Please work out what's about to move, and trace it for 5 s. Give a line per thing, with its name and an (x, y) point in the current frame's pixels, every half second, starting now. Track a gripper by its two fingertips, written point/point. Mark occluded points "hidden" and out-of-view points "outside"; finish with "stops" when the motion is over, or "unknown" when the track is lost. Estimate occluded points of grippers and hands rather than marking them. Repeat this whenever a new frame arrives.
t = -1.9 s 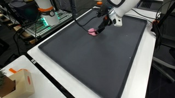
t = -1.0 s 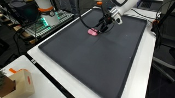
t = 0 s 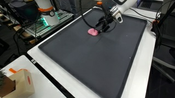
gripper: (99, 33)/(96, 27) (100, 30)/(98, 24) (101, 25)/(101, 19) (101, 22)/(103, 16) (97, 19)/(101, 14) (98, 21)/(98, 14) (96, 25)/(93, 18) (94, 26)/(89, 19) (96, 29)/(91, 22) (97, 31)/(91, 26) (95, 32)/(92, 30)

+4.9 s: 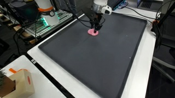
gripper: (95, 32)/(92, 29) (94, 32)/(93, 31) (94, 32)/(93, 31) (94, 32)/(92, 29) (97, 29)/(93, 22) (98, 30)/(94, 23) (100, 31)/(95, 25) (101, 32)/(95, 27) (100, 32)/(94, 27) (100, 32)/(94, 27) (100, 33)/(96, 28)

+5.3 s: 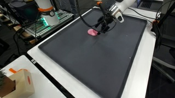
gripper: (98, 34)/(95, 28) (95, 36)/(97, 29) (91, 37)/(96, 31) (84, 37)/(93, 33) (82, 35)/(92, 34) (82, 34)/(92, 35) (85, 32)/(95, 35) (86, 32)/(95, 35) (86, 32)/(95, 35) (86, 32)/(95, 35) (87, 31)/(97, 33)

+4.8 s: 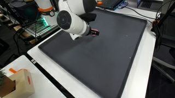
gripper: (87, 32)/(96, 34) (89, 28)/(99, 29) (91, 26)/(102, 26) (91, 24)/(102, 25) (91, 24)/(102, 25) (89, 27)/(99, 28) (89, 30)/(98, 30) (92, 31)/(95, 31) (94, 31)/(94, 31) (93, 31)/(95, 31) (91, 30)/(98, 29)

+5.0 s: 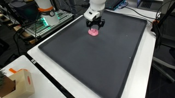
gripper: (91, 30)/(98, 29) (90, 26)/(99, 24) (93, 26)/(100, 23) (97, 29)/(100, 24) (99, 31)/(99, 26) (98, 31)/(97, 25) (98, 32)/(97, 26) (98, 32)/(96, 26) (100, 31)/(98, 25) (99, 30)/(100, 25) (96, 29)/(101, 25)

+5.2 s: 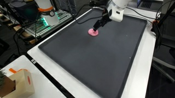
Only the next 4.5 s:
gripper: (94, 31)/(101, 27) (89, 33)/(99, 31) (86, 34)/(97, 33) (85, 34)/(95, 35) (85, 33)/(94, 35) (84, 33)/(93, 35) (84, 33)/(92, 36) (84, 33)/(92, 36) (85, 31)/(94, 34) (87, 29)/(97, 28)

